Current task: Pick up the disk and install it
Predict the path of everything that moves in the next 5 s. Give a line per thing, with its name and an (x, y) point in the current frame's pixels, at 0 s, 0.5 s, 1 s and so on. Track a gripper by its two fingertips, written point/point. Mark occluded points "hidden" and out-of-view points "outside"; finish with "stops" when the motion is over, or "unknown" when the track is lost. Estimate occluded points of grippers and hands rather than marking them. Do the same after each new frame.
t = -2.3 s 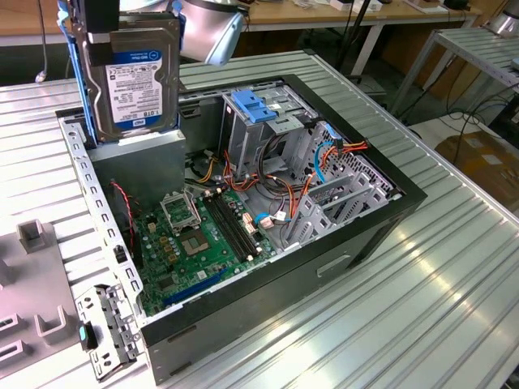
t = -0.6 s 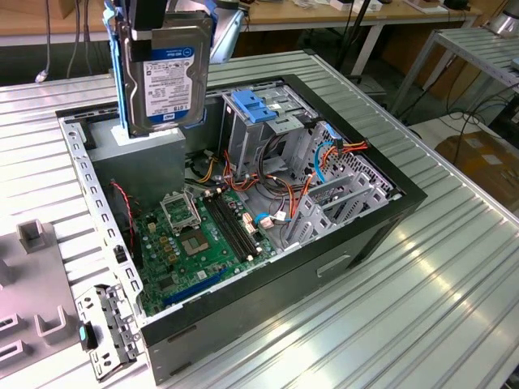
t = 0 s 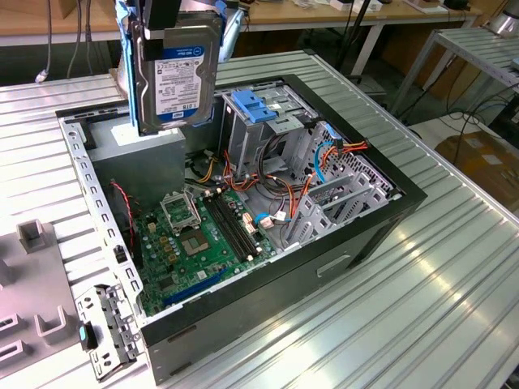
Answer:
hard disk in blue caddy: (174, 69) (185, 68) (191, 69) (192, 70) (193, 70) (194, 70) (195, 71) (196, 73) stops
gripper: (145, 46)/(154, 59) (159, 45)/(168, 58) (163, 46)/(172, 59) (164, 48)/(173, 61) (165, 48)/(174, 61) (166, 48)/(175, 61) (166, 48)/(176, 61) (168, 50)/(177, 63) stops

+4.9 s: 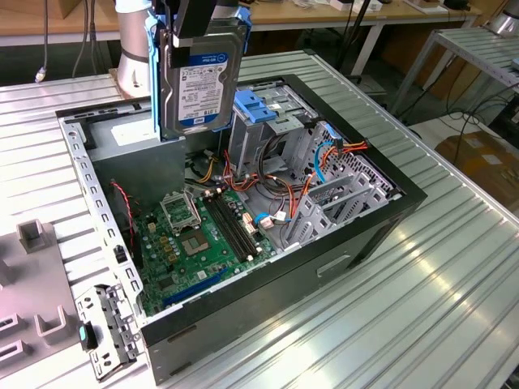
hard disk in blue caddy: (198, 75) (199, 77) (202, 80) (208, 88) (218, 100) (228, 112) (247, 124) (266, 122) (282, 120) (292, 129) (303, 139)
gripper: (170, 53)/(179, 66) (170, 53)/(180, 67) (173, 57)/(183, 71) (179, 64)/(189, 78) (191, 79)/(202, 94) (201, 92)/(213, 108) (217, 102)/(230, 119) (238, 99)/(251, 115) (259, 96)/(273, 111) (269, 104)/(283, 120) (281, 115)/(296, 132)

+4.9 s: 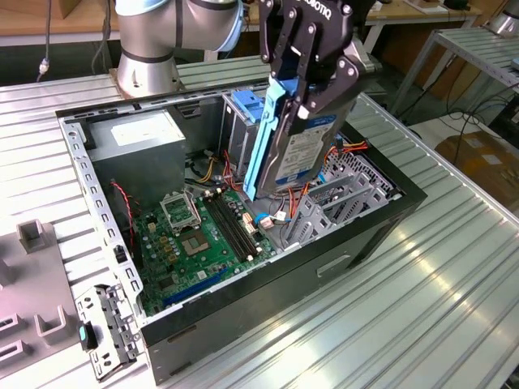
hard disk in blue caddy: (301, 139) (312, 138) (320, 137) (323, 136) (327, 135) (331, 134) (339, 134) (349, 137) (355, 138) (358, 140) (359, 145)
gripper: (280, 114)/(295, 131) (290, 115)/(305, 131) (305, 111)/(320, 127) (310, 110)/(325, 125) (310, 110)/(326, 125) (314, 109)/(329, 124) (322, 108)/(338, 123) (335, 112)/(351, 127) (345, 111)/(361, 126) (349, 114)/(364, 128) (352, 118)/(368, 133)

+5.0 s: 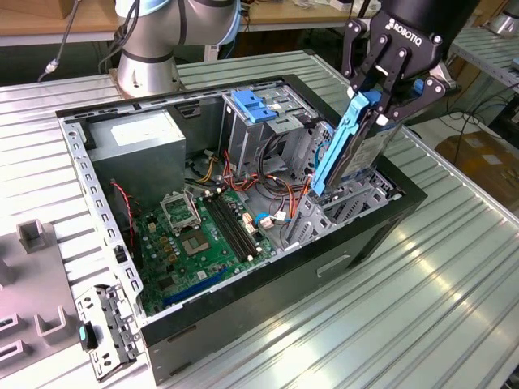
hard disk in blue caddy: (359, 145) (358, 149) (356, 153) (355, 155) (354, 157) (352, 160) (349, 164) (347, 168) (344, 173) (342, 177) (340, 181)
gripper: (352, 118)/(368, 133) (352, 122)/(367, 137) (350, 127)/(365, 142) (350, 129)/(365, 144) (349, 132)/(364, 146) (347, 135)/(361, 150) (345, 140)/(359, 154) (343, 143)/(358, 157) (341, 149)/(355, 163) (338, 155)/(352, 169) (336, 160)/(349, 175)

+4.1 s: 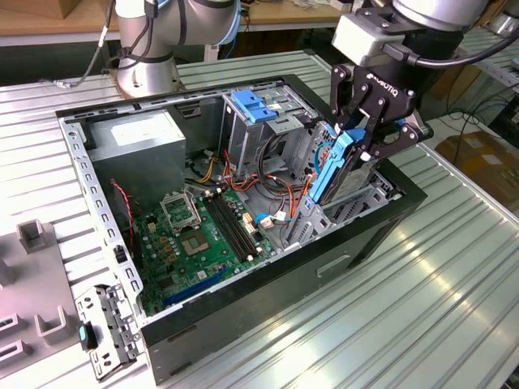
hard disk in blue caddy: (344, 174) (342, 178) (340, 182) (337, 186) (335, 190) (332, 195) (329, 200) (326, 205) stops
gripper: (340, 150)/(354, 165) (338, 156)/(351, 170) (335, 162)/(348, 176) (333, 167)/(346, 181) (333, 167)/(346, 181) (333, 166)/(346, 181) (330, 163)/(349, 184) (333, 173)/(342, 183) (335, 182)/(336, 182) stops

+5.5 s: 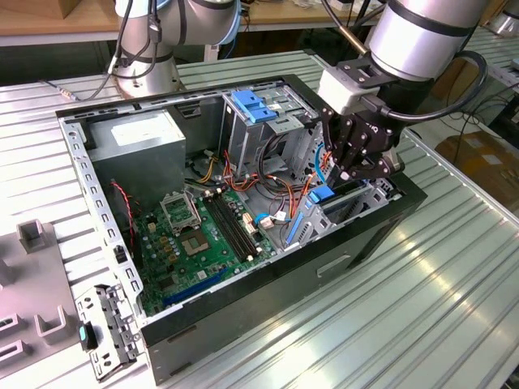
gripper: (336, 182)/(336, 182) (340, 180)/(341, 180) (343, 178)/(344, 179) (344, 178)/(344, 179) (346, 177)/(346, 178) (347, 177)/(347, 177) (347, 176)/(347, 176) (347, 174)/(348, 174) (351, 171)/(352, 171) (355, 167)/(356, 167) (356, 166)/(357, 166)

